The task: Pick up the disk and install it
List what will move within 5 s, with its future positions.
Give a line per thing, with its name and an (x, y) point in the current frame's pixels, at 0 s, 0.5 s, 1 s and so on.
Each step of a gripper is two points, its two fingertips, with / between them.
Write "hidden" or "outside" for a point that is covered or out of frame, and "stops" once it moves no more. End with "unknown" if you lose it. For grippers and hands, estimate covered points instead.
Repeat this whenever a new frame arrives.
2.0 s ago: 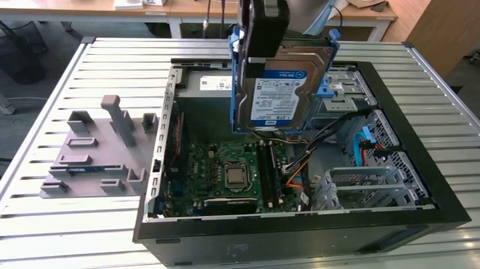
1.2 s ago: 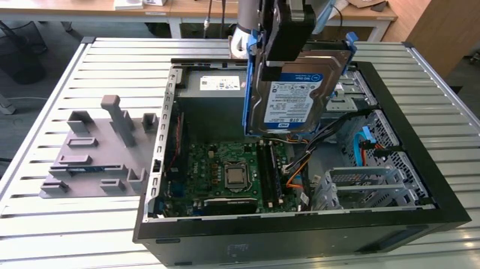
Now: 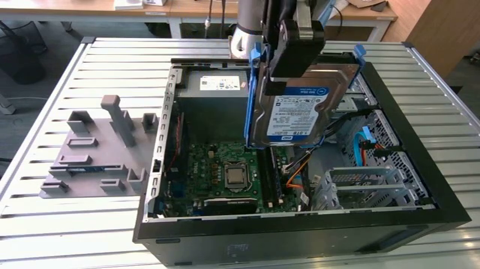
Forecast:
hard drive in blue caddy: (299, 104) (303, 108) (307, 111) (312, 115) (318, 117) (323, 119) (329, 123) (336, 127) (343, 128) (347, 129) (350, 129)
gripper: (271, 75)/(274, 91) (273, 80)/(276, 97) (276, 84)/(279, 100) (285, 85)/(289, 102) (292, 86)/(296, 103) (297, 88)/(301, 105) (301, 95)/(306, 113) (308, 101)/(313, 119) (319, 103)/(325, 121) stops

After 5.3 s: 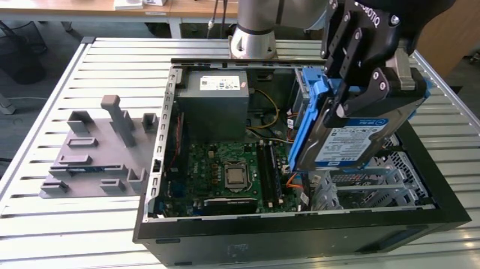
hard drive in blue caddy: (352, 129) (356, 130) (359, 130) (360, 130) (363, 132) (369, 134) (375, 136) (380, 138) (385, 139) (390, 140) (394, 140)
gripper: (326, 104)/(332, 122) (333, 105)/(340, 123) (334, 105)/(341, 123) (334, 105)/(341, 123) (337, 107)/(344, 125) (343, 109)/(351, 127) (349, 112)/(357, 131) (357, 114)/(366, 132) (364, 115)/(372, 133) (369, 116)/(378, 134) (374, 117)/(383, 135)

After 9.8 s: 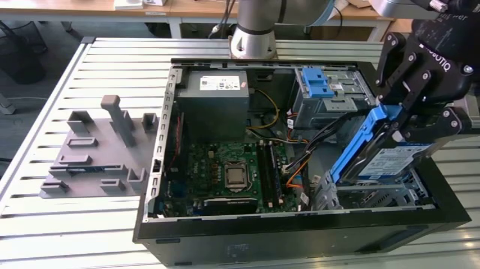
hard drive in blue caddy: (395, 149) (393, 150) (391, 152) (390, 153) (389, 155) (387, 156) (386, 158) (385, 159) (384, 160) stops
gripper: (376, 125)/(385, 143) (375, 127)/(384, 144) (374, 128)/(383, 146) (373, 130)/(381, 148) (371, 132)/(379, 149) (370, 134)/(378, 151) (369, 136)/(377, 153) (368, 137)/(375, 154) (367, 139)/(374, 156) stops

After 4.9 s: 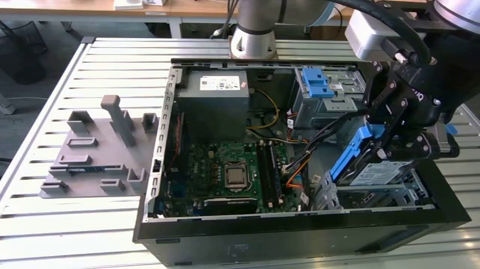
hard drive in blue caddy: (382, 163) (381, 164) (380, 165) (380, 166) (379, 166) (379, 167) (377, 169) (376, 170) (375, 171) (374, 173) (372, 175)
gripper: (365, 141)/(372, 158) (364, 143)/(371, 160) (363, 144)/(370, 161) (363, 144)/(370, 161) (363, 144)/(369, 161) (362, 145)/(369, 162) (361, 147)/(368, 164) (359, 149)/(366, 166) (358, 151)/(365, 167) (357, 153)/(363, 169) (355, 155)/(361, 171)

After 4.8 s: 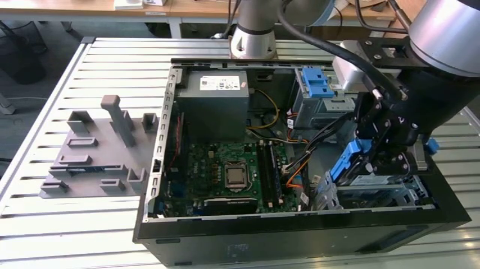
hard drive in blue caddy: (373, 174) (371, 176) (370, 177) (368, 179) (365, 183) (362, 187) (359, 191) (356, 195) stops
gripper: (356, 154)/(362, 170) (354, 156)/(361, 172) (353, 157)/(359, 174) (352, 159)/(358, 175) (352, 160)/(357, 176) (352, 160)/(357, 176) (352, 160)/(357, 176) (351, 157)/(358, 178) (351, 158)/(358, 178) (353, 164)/(356, 172) (354, 168)/(354, 168)

